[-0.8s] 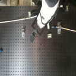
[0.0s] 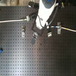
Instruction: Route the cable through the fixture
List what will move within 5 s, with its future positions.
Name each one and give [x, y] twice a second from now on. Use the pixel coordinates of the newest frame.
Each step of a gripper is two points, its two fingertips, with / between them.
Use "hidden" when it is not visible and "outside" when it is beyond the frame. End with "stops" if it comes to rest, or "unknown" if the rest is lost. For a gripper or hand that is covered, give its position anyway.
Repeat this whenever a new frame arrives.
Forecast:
white cable with colored markers: [39, 19] [39, 19] [39, 20] [38, 21] [38, 23] [38, 24] [38, 24] [38, 25] [38, 25] [38, 25] [38, 25]
robot's right gripper: [44, 17]/[44, 17] [43, 18]/[43, 17] [40, 19]/[41, 18] [40, 21]/[40, 20] [39, 21]/[39, 20] [39, 21]/[39, 21] [38, 22]/[37, 21] [38, 24]/[38, 23] [39, 25]/[39, 24] [39, 25]/[39, 24] [38, 23]/[38, 23]

